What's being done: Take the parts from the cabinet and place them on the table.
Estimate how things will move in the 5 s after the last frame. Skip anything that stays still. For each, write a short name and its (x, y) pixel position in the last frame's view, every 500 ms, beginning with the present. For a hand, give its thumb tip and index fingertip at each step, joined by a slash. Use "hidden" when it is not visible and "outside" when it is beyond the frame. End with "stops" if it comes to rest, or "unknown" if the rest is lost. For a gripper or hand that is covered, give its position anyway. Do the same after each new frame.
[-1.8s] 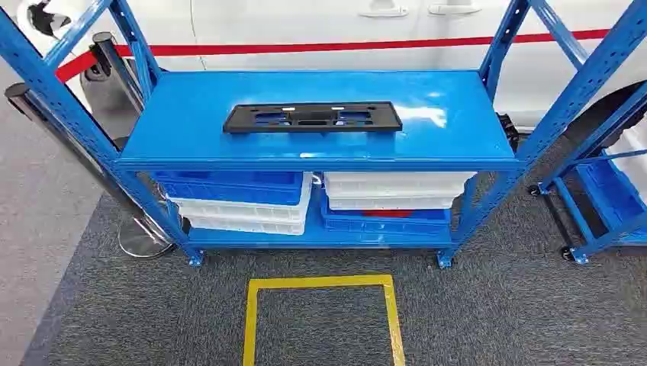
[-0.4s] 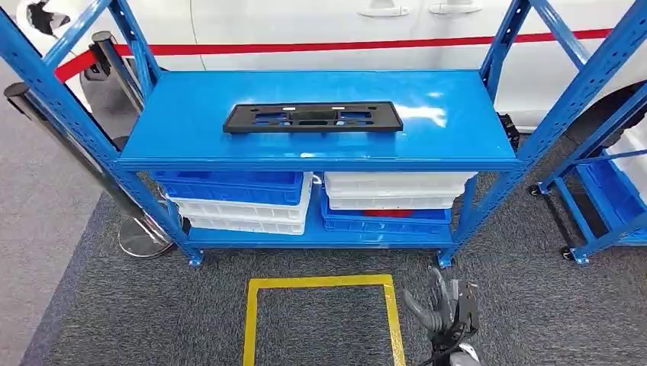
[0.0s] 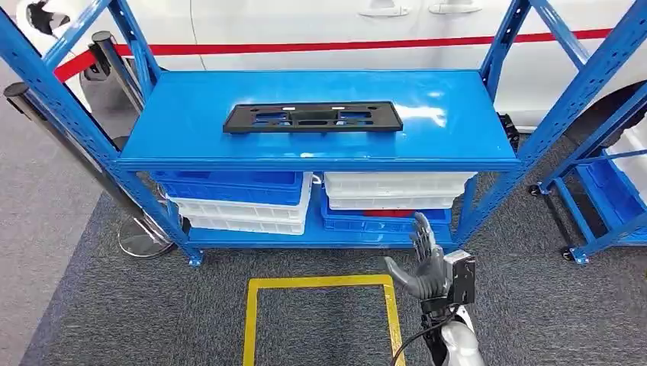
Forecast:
black license plate holder: (312, 117) (312, 117) (301, 119) (292, 137) (284, 156) (288, 168) (296, 175) (299, 190) (308, 212) (313, 233) (313, 241)
right robot hand: (386, 258)/(419, 213) (354, 255)/(388, 167) (398, 326)/(381, 165) (417, 313)/(372, 164) (435, 299)/(363, 163) (439, 294)/(357, 165) (436, 293)/(357, 168) (434, 299)/(355, 174) (426, 291)/(351, 174) (407, 257)/(350, 167) (340, 268)/(326, 183)

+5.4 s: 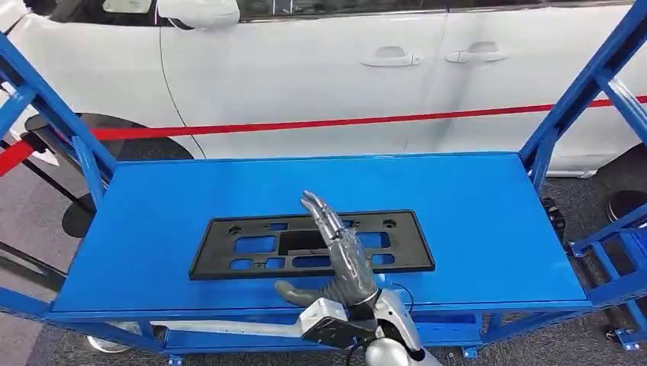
black license plate holder: (312, 244) (328, 244) (319, 244) (329, 248) (323, 249) (313, 249) (302, 250) (297, 250) (293, 251) (299, 251) (299, 248)
right robot hand: (277, 286)/(302, 200) (289, 280)/(287, 213) (300, 269)/(283, 210) (309, 267)/(284, 211) (286, 258)/(261, 193) (256, 247)/(231, 169) (225, 236)/(202, 146) (221, 253)/(184, 174) (222, 278)/(168, 215) (233, 295)/(173, 246) (239, 297)/(177, 253)

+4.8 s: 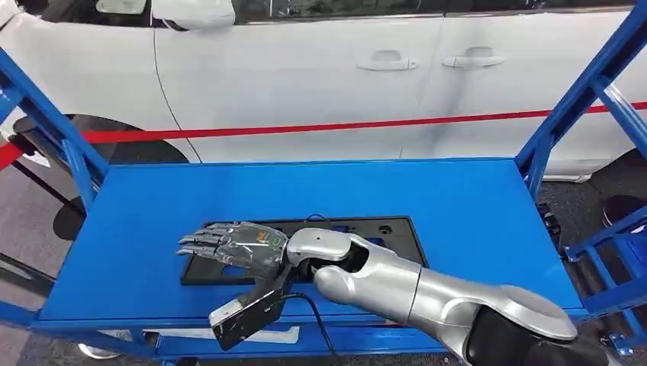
black license plate holder: (304, 250) (290, 245) (296, 235) (289, 228) (298, 225) (286, 224) (300, 223) (283, 223) (300, 219) (285, 219) (298, 215)
right robot hand: (238, 297)/(177, 253) (241, 296)/(178, 254) (242, 295)/(180, 253) (245, 288)/(185, 248) (256, 281)/(205, 243) (270, 270)/(226, 236) (272, 266)/(228, 233) (272, 254)/(231, 215) (271, 258)/(243, 202) (282, 253)/(246, 204) (293, 254)/(255, 210)

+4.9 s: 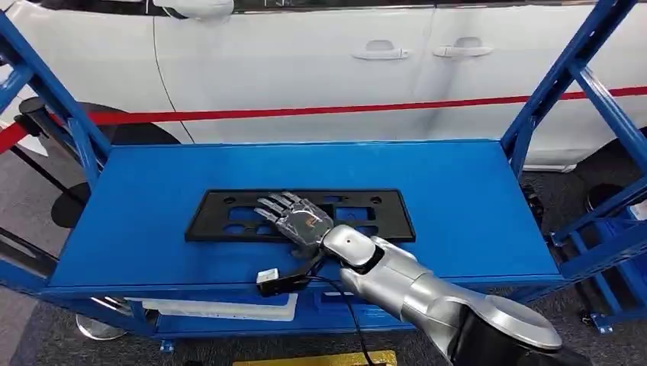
black license plate holder: (301, 215) (284, 214) (298, 213) (293, 213) (287, 212) (274, 221) (282, 212) (285, 206) (271, 143) (300, 111) (329, 80)
right robot hand: (292, 254)/(255, 210) (294, 253)/(258, 210) (298, 252)/(266, 208) (297, 247)/(272, 202) (295, 242)/(278, 195) (293, 238)/(277, 192) (300, 240)/(294, 202) (302, 233)/(295, 202) (299, 195)/(294, 151) (317, 165)/(323, 131) (334, 135)/(351, 112)

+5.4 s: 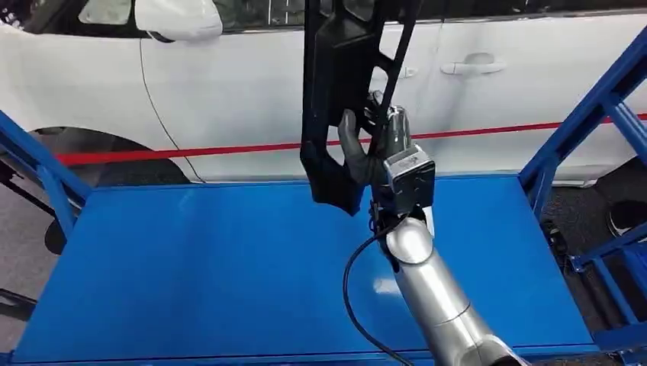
black license plate holder: (352, 56) (345, 70) (338, 93) (335, 118) (339, 144) (348, 154) (355, 162) (353, 166) (357, 167) (364, 162) (372, 159)
right robot hand: (348, 111)/(374, 96) (342, 128)/(366, 111) (335, 150)/(356, 132) (332, 174)/(351, 159) (333, 200)/(350, 186) (341, 208)/(358, 196) (346, 215)/(364, 202) (344, 220)/(363, 206) (348, 222)/(368, 210) (353, 218)/(373, 208) (358, 217)/(379, 207)

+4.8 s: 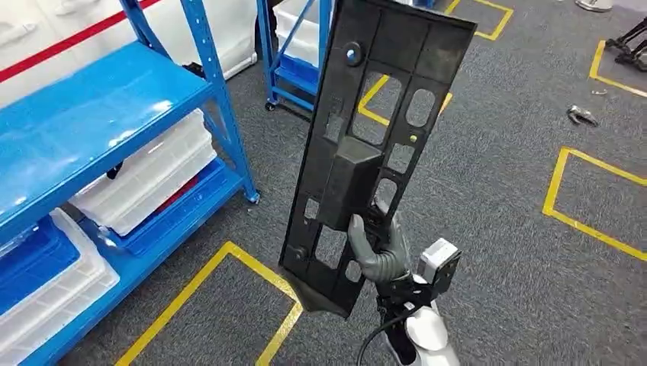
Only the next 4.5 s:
black license plate holder: (368, 158) (378, 160) (387, 162) (409, 165) (437, 157) (450, 155) (469, 159) stops
right robot hand: (356, 215)/(376, 205) (362, 218)/(383, 210) (369, 221)/(390, 214) (384, 223)/(405, 217) (405, 217)/(427, 211) (413, 214)/(435, 209) (427, 220)/(449, 216) (430, 221)/(452, 217) stops

